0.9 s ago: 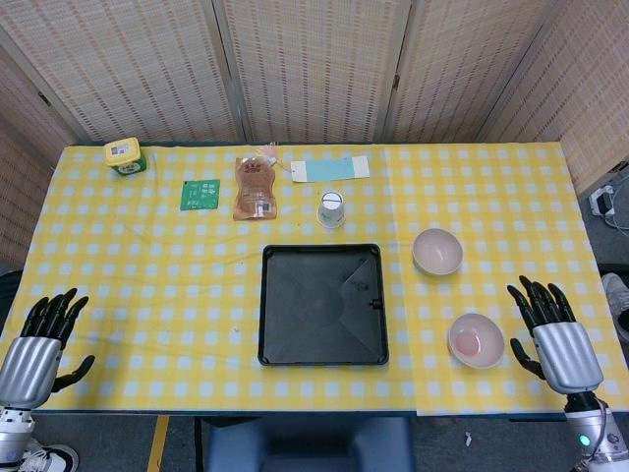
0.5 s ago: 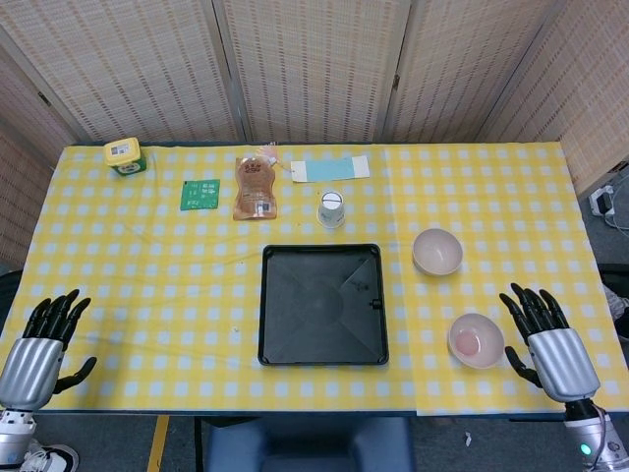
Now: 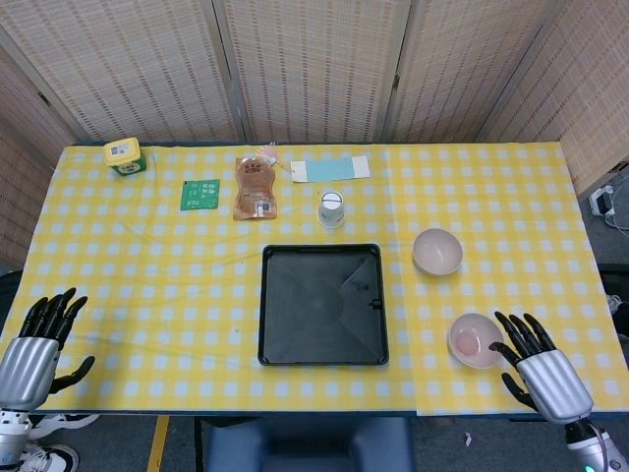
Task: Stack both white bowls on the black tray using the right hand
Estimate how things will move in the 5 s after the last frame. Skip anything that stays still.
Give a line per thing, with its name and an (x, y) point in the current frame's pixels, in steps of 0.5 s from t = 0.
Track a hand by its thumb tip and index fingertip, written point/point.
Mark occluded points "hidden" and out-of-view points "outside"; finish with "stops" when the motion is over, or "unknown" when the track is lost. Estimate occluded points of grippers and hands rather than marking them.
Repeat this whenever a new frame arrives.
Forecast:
white bowl with pink mark inside: (476, 340) (476, 340) (476, 340) (476, 339) (464, 330) (395, 315) (337, 304) (321, 296) stops
right robot hand: (503, 375)/(490, 347) (500, 377)/(488, 355) (493, 374)/(485, 356) (489, 367)/(487, 359) (476, 358)/(476, 352) (410, 338)/(407, 332) (352, 322)/(347, 316) (339, 310)/(330, 301) (384, 306)/(356, 262) (453, 291)/(437, 259) (454, 284)/(443, 263)

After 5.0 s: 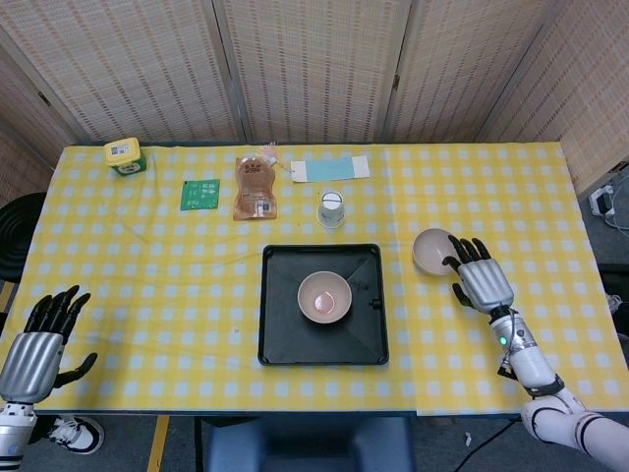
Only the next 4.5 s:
plain white bowl: (437, 252) (437, 252) (429, 254) (400, 262) (354, 276) (323, 287) (323, 291) stops
right robot hand: (454, 284)/(443, 263) (446, 280)/(440, 269) (441, 274)/(437, 266) (420, 280)/(416, 273) (378, 294)/(372, 290) (347, 307)/(342, 302) (345, 311)/(340, 306) (347, 311)/(343, 307) (387, 313)/(374, 287) (412, 314)/(392, 275)

